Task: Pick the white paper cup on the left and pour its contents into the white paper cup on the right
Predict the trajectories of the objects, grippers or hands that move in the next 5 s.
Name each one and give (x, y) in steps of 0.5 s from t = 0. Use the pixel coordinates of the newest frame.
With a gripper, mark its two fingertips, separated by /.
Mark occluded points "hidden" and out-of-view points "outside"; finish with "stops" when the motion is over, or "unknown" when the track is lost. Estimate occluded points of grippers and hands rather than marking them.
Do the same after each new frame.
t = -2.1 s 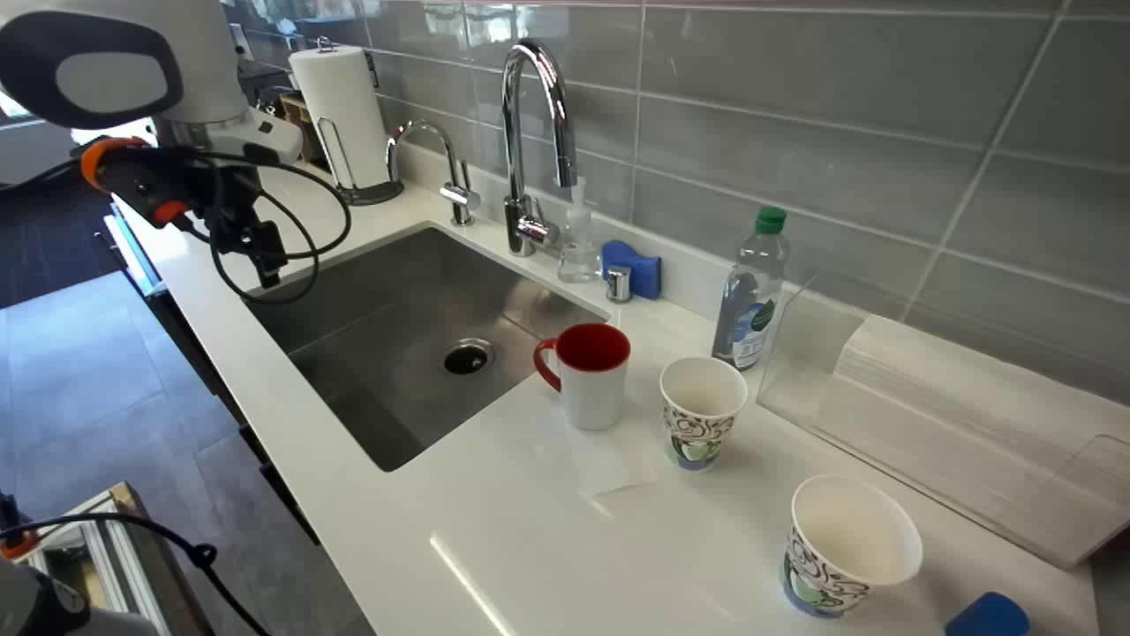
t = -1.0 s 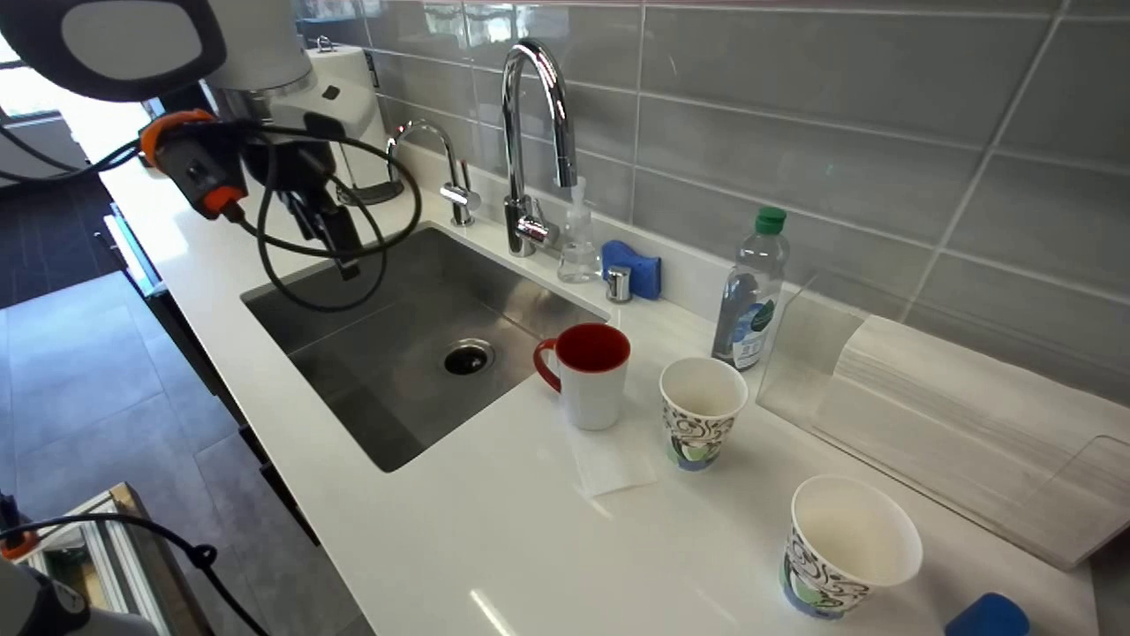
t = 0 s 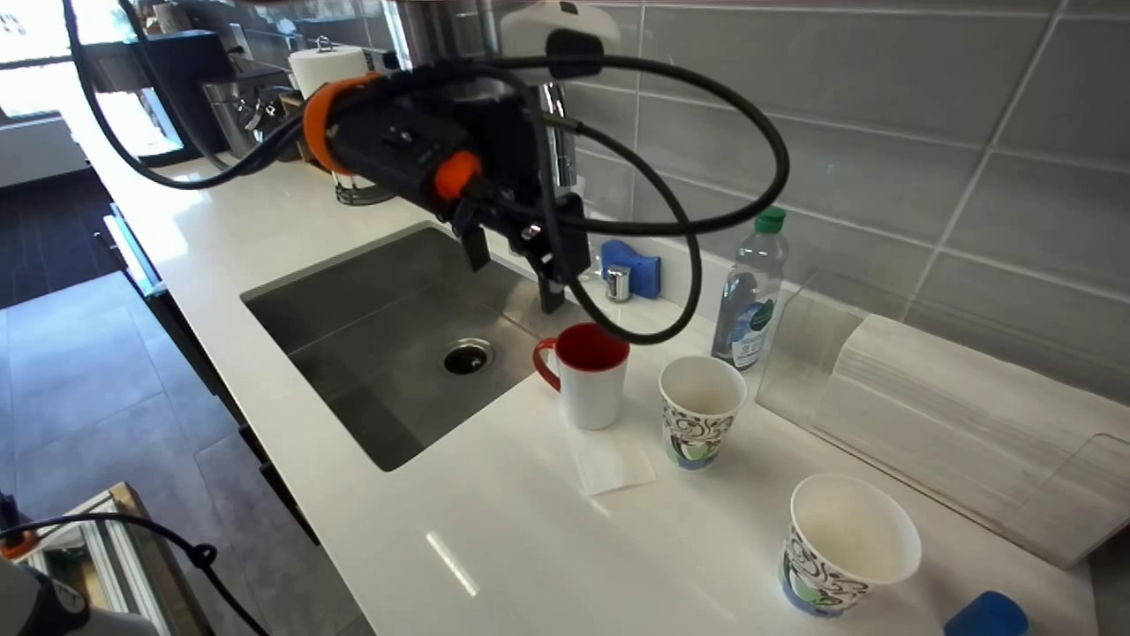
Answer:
patterned white paper cup: (699, 412) (699, 412) (699, 412) (699, 412) (699, 412) (698, 412) (718, 399) (749, 381) (824, 364) (925, 392) (978, 457)
gripper: (553, 309)/(485, 271) (554, 304)/(486, 268) (624, 330)/(553, 281) (701, 382)/(631, 326) (740, 421)/(674, 365) (734, 429)/(701, 398) (732, 423)/(722, 414) (764, 399)/(761, 396) (859, 332)/(855, 331) (950, 335)/(944, 335) (1007, 383)/(1000, 384)

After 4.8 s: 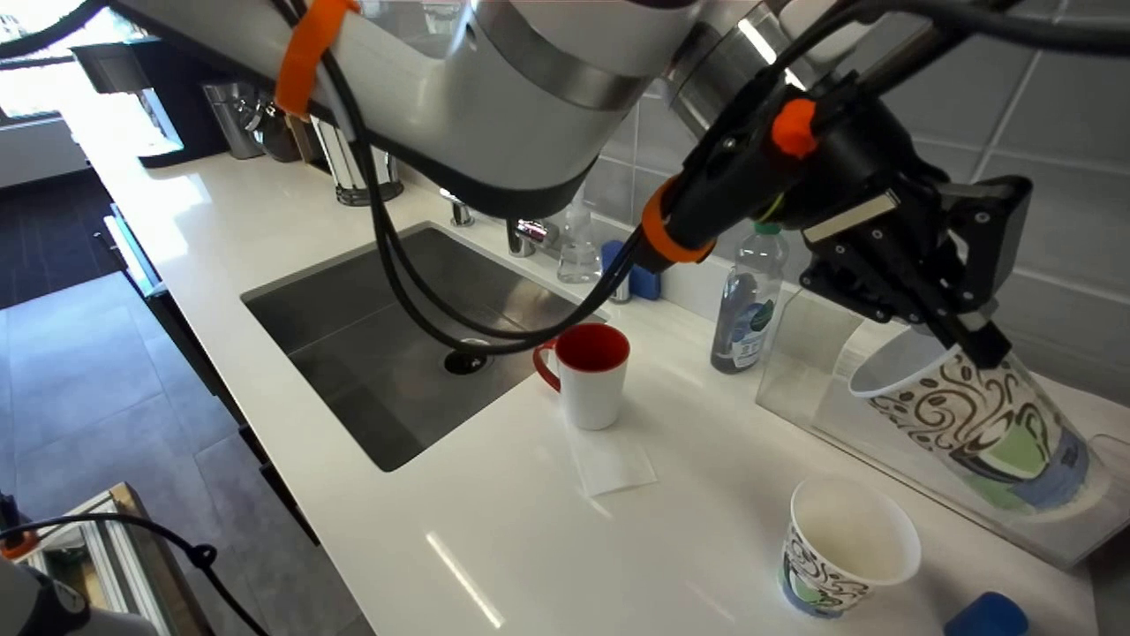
patterned white paper cup: (975, 420) (982, 506) (987, 523) (1009, 539) (1031, 555) (1025, 548) (1016, 541) (1016, 532) (1026, 507) (1036, 502) (1042, 499)
gripper: (995, 354)/(989, 354) (994, 418)/(988, 419) (985, 437)/(980, 438) (1011, 471)/(1006, 472) (1023, 466)/(1018, 468) (1018, 464)/(1013, 465) (1005, 451)/(1000, 454) (996, 446)/(992, 449) (994, 423)/(992, 426) (1007, 413)/(1004, 416) (997, 415)/(996, 419)

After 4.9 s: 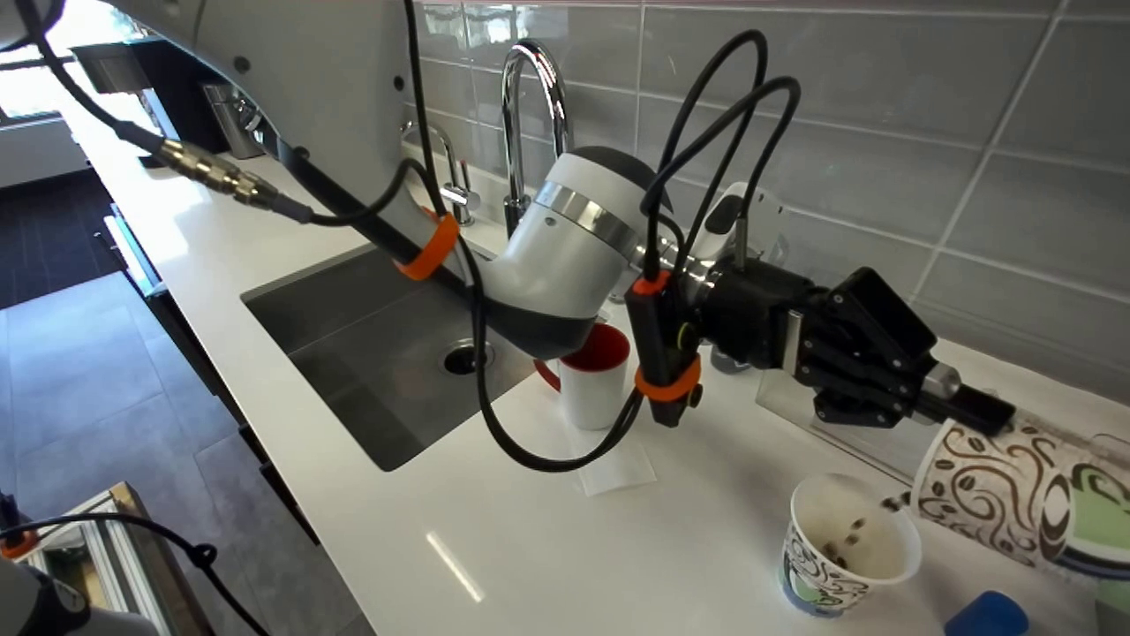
patterned white paper cup: (1043, 500) (1038, 498) (1033, 495) (1028, 493) (1045, 499) (1034, 492) (990, 454) (920, 395) (837, 369) (760, 375) (741, 394)
gripper: (1001, 417)/(999, 420) (990, 412)/(988, 416) (982, 409)/(981, 413) (977, 401)/(977, 405) (999, 408)/(997, 412) (1035, 420)/(1031, 423) (972, 378)/(968, 380) (919, 326)/(915, 328) (839, 318)/(835, 319) (793, 337)/(789, 337) (773, 374)/(769, 373)

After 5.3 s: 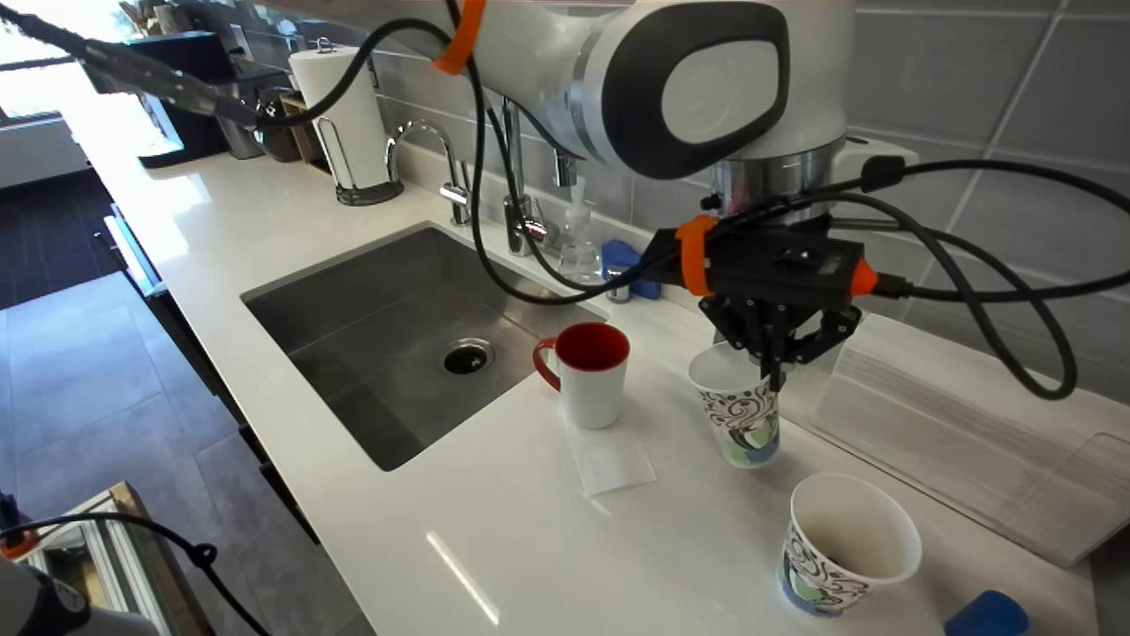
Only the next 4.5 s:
patterned white paper cup: (740, 403) (737, 401) (703, 392) (693, 382) (698, 382) (716, 382) stops
gripper: (776, 388)/(772, 387) (776, 386)/(773, 385) (738, 381)/(735, 380) (728, 380)/(725, 379) (728, 387)/(725, 385) (751, 392)/(748, 390) (779, 395)/(741, 370) (811, 377)/(727, 331) (774, 360)/(692, 317) (710, 369)/(626, 325)

